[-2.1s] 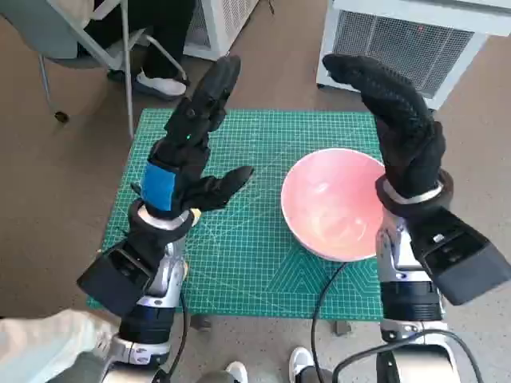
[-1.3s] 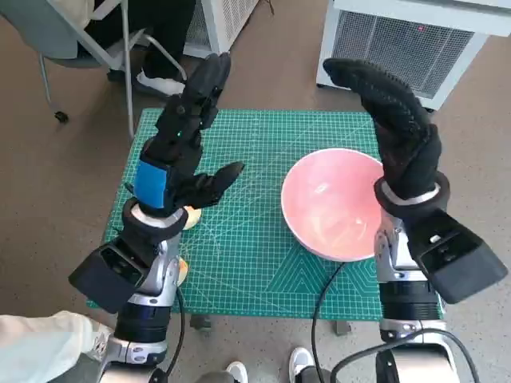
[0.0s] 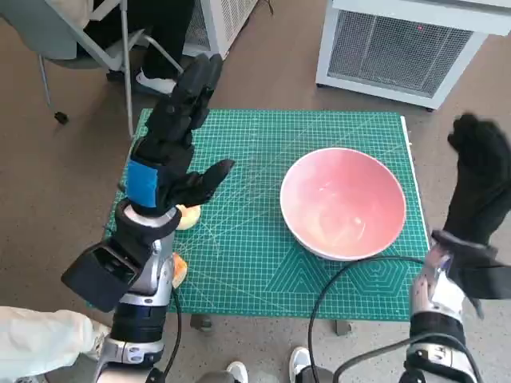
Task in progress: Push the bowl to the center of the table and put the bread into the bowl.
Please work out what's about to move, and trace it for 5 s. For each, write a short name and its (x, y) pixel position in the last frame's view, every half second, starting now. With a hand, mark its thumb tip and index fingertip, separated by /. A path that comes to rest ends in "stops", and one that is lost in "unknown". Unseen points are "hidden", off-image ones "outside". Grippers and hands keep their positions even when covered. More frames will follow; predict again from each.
pink bowl: (343, 204) (343, 204) (333, 200) (317, 195) (296, 191) (290, 190) stops
hand on the left: (232, 162)/(217, 57) (226, 161)/(211, 57) (220, 161)/(202, 57) (214, 161)/(194, 59) (207, 166)/(184, 65) (186, 187)/(163, 88) (159, 227)/(159, 138) (133, 280)/(170, 207) (139, 300)/(181, 239) (148, 302)/(189, 249) (159, 297)/(193, 252)
hand on the right: (509, 175)/(468, 116) (470, 184)/(434, 156) (444, 170)/(410, 151) (420, 153)/(387, 140) (403, 136)/(369, 124) (398, 121)/(362, 111) (416, 107)/(356, 78) (449, 98)/(349, 36) (455, 114)/(342, 53) (454, 116)/(343, 56) (451, 118)/(342, 59)

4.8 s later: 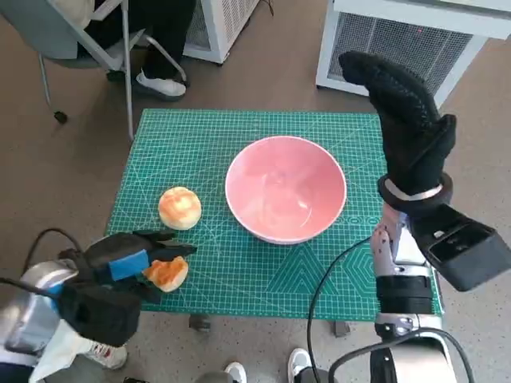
long striped bread: (157, 261) (155, 262) (156, 241) (189, 181) (254, 145) (289, 158) (291, 178) (290, 192) (287, 202) stops
hand on the left: (159, 299)/(196, 249) (158, 293)/(189, 257) (161, 267)/(189, 237) (195, 212)/(225, 175) (258, 178)/(292, 142) (287, 182)/(326, 146) (281, 193)/(326, 147) (252, 193)/(294, 134) (207, 184)/(241, 113) (180, 190)/(205, 123) (178, 211)/(197, 155)
hand on the right: (452, 117)/(342, 57) (449, 119)/(342, 61) (447, 120)/(342, 63) (449, 121)/(343, 63) (454, 124)/(346, 63) (459, 127)/(349, 63) (460, 129)/(351, 62) (460, 130)/(352, 63) (458, 131)/(351, 65) (457, 129)/(350, 67) (452, 127)/(344, 69)

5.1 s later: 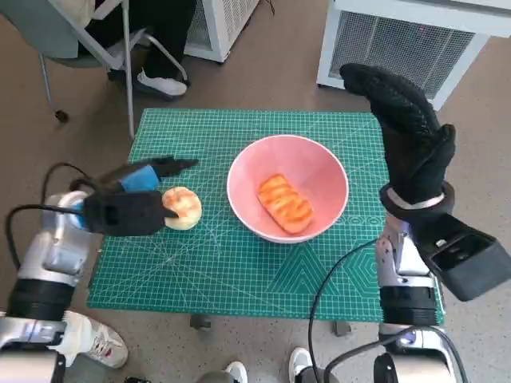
round bread bun: (180, 207) (180, 207) (182, 204) (195, 190) (245, 141) (270, 145) (289, 163) (303, 178) stops
hand on the left: (178, 215)/(197, 162) (179, 225)/(197, 180) (179, 227)/(200, 185) (188, 214)/(215, 172) (236, 164)/(267, 120) (259, 166)/(293, 118) (275, 180)/(311, 128) (284, 184)/(315, 123) (267, 149)/(262, 53) (243, 132)/(221, 24) (225, 135)/(208, 30)
hand on the right: (450, 127)/(343, 69) (453, 126)/(344, 68) (454, 127)/(344, 67) (453, 128)/(344, 68) (451, 127)/(343, 69) (451, 128)/(343, 69) (452, 130)/(343, 69) (454, 130)/(344, 68) (465, 125)/(351, 59) (465, 115)/(345, 46) (450, 109)/(329, 38)

